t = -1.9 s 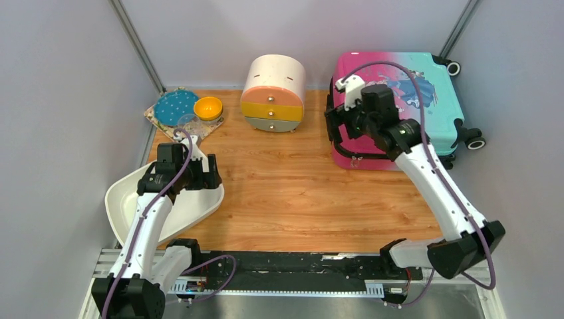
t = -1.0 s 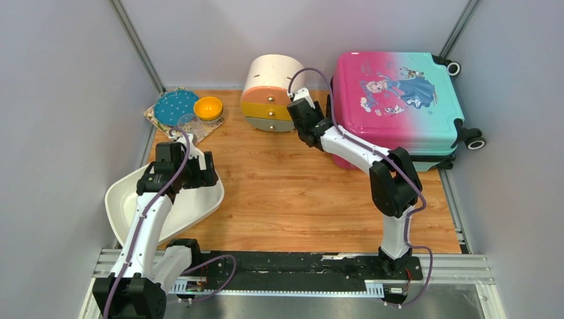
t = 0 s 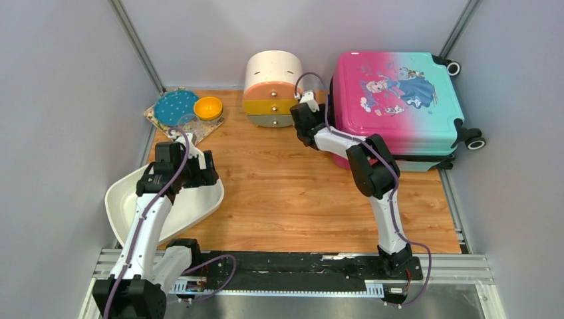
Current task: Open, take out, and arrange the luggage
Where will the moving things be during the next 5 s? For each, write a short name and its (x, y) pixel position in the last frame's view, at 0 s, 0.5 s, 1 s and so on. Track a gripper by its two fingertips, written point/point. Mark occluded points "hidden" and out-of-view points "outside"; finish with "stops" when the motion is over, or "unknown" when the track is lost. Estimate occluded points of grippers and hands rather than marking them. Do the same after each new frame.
pink and teal suitcase: (397, 110) (397, 110) (391, 127) (385, 135) (347, 143) (340, 143) stops
white plastic tub: (164, 202) (164, 202) (164, 202) (164, 201) (163, 200) (163, 199) (163, 199) (169, 197) (198, 191) (198, 190) (187, 186)
robot's left gripper: (193, 178)/(217, 176) (194, 178)/(217, 176) (198, 181)/(220, 179) (213, 188)/(232, 185) (217, 192)/(235, 187) (218, 187)/(235, 184) (216, 187)/(233, 183) (229, 192)/(243, 190) (255, 170)/(266, 172) (209, 184)/(226, 188) (146, 189)/(167, 193)
robot's right gripper: (320, 124)/(332, 121) (327, 124)/(328, 124) (318, 153)/(319, 153) (313, 171)/(313, 170) (273, 180)/(276, 177) (256, 198)/(270, 177) (253, 175)/(269, 155) (267, 145)/(288, 125) (352, 139)/(374, 128) (356, 152)/(377, 140) (358, 151)/(378, 139)

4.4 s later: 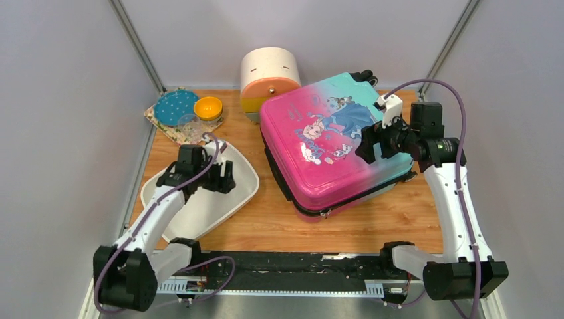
pink and teal suitcase: (338, 144) (338, 144) (338, 144) (338, 144) (342, 141) (348, 137) (353, 132) (357, 129) stops
white plastic tub: (200, 190) (188, 187) (180, 184) stops
robot's left gripper: (218, 180)/(234, 184) (154, 194)/(175, 198) (139, 154)/(160, 161) (238, 164)/(250, 176) (267, 155)/(279, 161) (281, 138)/(292, 142) (271, 155)/(282, 166) (299, 217)/(292, 236) (319, 203)/(303, 209) (332, 193)/(320, 196) (336, 194)/(325, 196)
robot's right gripper: (356, 152)/(377, 140) (357, 150)/(378, 138) (359, 154)/(380, 142) (361, 157)/(381, 143) (378, 150)/(398, 141) (376, 170)/(393, 154) (372, 174)/(387, 163) (370, 169)/(386, 160) (373, 166)/(392, 160) stops

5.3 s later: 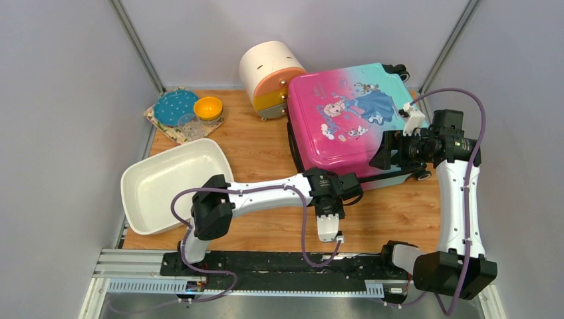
robot's left gripper: (334, 193)/(325, 195) (328, 193)/(324, 193) (317, 195)/(317, 195) (326, 195)/(312, 195) (323, 192)/(314, 193) (316, 194)/(316, 194) (302, 198)/(295, 198) (320, 197)/(307, 197) (323, 195)/(315, 195) (310, 194)/(310, 194) (296, 188)/(296, 188)

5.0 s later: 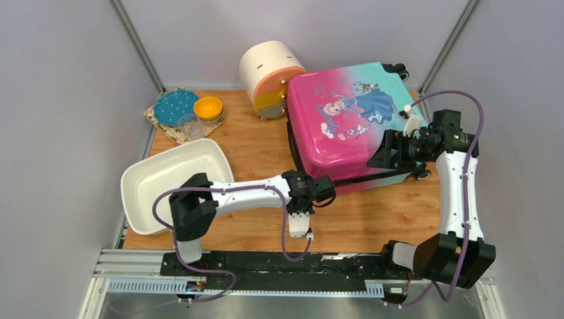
robot's left gripper: (296, 188)/(296, 188) (288, 170)/(287, 170) (275, 182)/(266, 201) (270, 167)/(278, 183) (291, 167)/(294, 181) (302, 167)/(303, 175) (315, 175)/(316, 178) (315, 174)/(316, 180) (314, 176)/(315, 179) (306, 164)/(306, 164) (302, 156)/(302, 156)
robot's right gripper: (367, 164)/(384, 165) (368, 166)/(385, 167) (370, 160)/(388, 160) (371, 143)/(388, 140) (366, 138)/(383, 135) (363, 138)/(379, 135) (362, 134)/(378, 129) (345, 141)/(361, 134) (343, 144)/(359, 137) (346, 148)/(363, 139) (335, 155)/(351, 144)

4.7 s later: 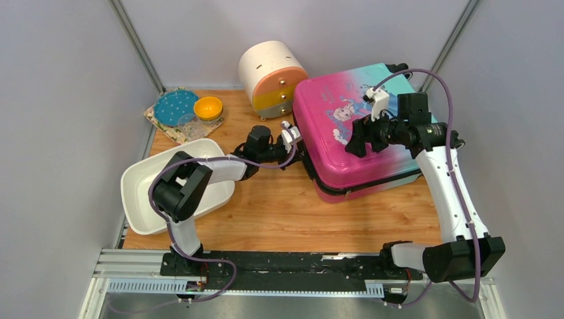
pink and teal suitcase: (365, 131) (365, 131) (365, 131) (364, 132) (364, 133) (364, 133) (364, 133) (364, 133) (368, 145) (374, 159) (373, 157)
robot's left gripper: (302, 157)/(302, 157) (302, 157)/(302, 157) (301, 158)/(301, 158) (300, 159)/(300, 159) (299, 162)/(299, 162) (299, 161)/(299, 161) (299, 161)/(299, 161) (300, 161)/(300, 161) (297, 167)/(297, 167) (288, 171)/(288, 171) (288, 151)/(288, 151)
robot's right gripper: (346, 149)/(363, 140) (327, 161)/(342, 148) (332, 173)/(338, 163) (338, 179)/(341, 171) (349, 171)/(354, 161) (322, 87)/(342, 77) (314, 66)/(335, 61) (321, 64)/(340, 57) (304, 82)/(315, 70) (298, 109)/(305, 95) (325, 96)/(339, 85)

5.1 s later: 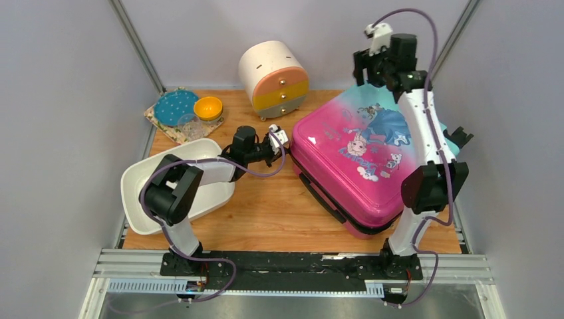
pink and teal suitcase: (373, 157) (373, 157) (373, 157) (369, 150) (370, 146) (378, 145) (385, 145) (383, 148) (383, 163) (383, 168) (383, 169)
robot's left gripper: (288, 150)/(288, 150) (288, 150)/(288, 150) (288, 150)/(288, 150) (287, 150)/(287, 150) (294, 154)/(294, 154) (311, 171)/(311, 171) (310, 174)/(310, 174) (304, 167)/(304, 167) (308, 169)/(308, 169) (301, 159)/(301, 159) (298, 137)/(298, 137)
robot's right gripper: (355, 75)/(374, 68) (413, 96)/(434, 96) (468, 164)/(495, 169) (449, 165)/(469, 170) (453, 121)/(474, 123) (411, 71)/(436, 67) (385, 62)/(403, 57) (361, 72)/(372, 63) (330, 90)/(337, 79) (303, 113)/(306, 99) (309, 118)/(319, 103)

